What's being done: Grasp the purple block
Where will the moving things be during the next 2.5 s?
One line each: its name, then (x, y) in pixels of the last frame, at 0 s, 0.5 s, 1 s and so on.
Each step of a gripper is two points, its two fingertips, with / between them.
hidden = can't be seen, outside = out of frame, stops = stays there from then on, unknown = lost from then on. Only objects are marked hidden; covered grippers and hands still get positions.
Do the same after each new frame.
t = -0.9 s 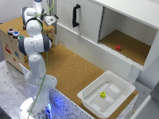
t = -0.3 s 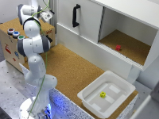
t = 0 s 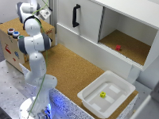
gripper: (35, 19)/(30, 24) (31, 18)/(28, 23) (28, 18)/(25, 23) (27, 20)/(25, 25) (27, 21)/(25, 26) (26, 23)/(25, 27)

